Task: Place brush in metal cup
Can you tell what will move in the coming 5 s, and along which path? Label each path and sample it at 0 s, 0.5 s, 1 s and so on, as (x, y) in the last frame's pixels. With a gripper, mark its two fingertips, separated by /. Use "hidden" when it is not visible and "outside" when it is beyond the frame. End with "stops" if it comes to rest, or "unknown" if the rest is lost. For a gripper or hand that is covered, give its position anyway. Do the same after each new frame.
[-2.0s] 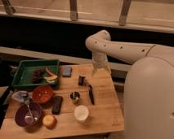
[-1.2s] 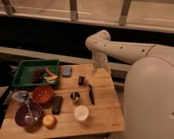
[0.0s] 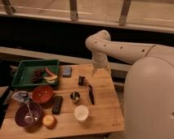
brush with black handle: (87, 88) (87, 88) (87, 88) (87, 88) (87, 88) (87, 88) (87, 88) (87, 88) (87, 88) (87, 83) (85, 81)
robot's right gripper: (94, 76)/(111, 73) (91, 72)/(108, 69) (85, 70)/(99, 64) (84, 71)/(98, 64) (82, 79)/(97, 73) (83, 87)/(97, 82) (84, 89)/(98, 86) (85, 89)/(97, 86) (89, 88)/(91, 87) (91, 83)/(92, 83) (88, 80)/(89, 80)

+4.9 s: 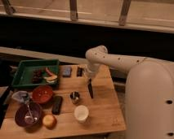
brush with black handle: (86, 81) (82, 82) (80, 84) (81, 89) (83, 93) (84, 96) (85, 99) (84, 100) (83, 101) (83, 101) (82, 102)
robot's right gripper: (90, 80)/(91, 80) (83, 82)/(84, 81) (81, 83)/(82, 82) (82, 88)/(83, 87) (86, 91)/(86, 90) (87, 95)/(87, 94) (87, 97)/(88, 96) (84, 102)/(88, 96) (81, 105)/(89, 92) (81, 105)/(89, 92) (85, 98)/(96, 86)

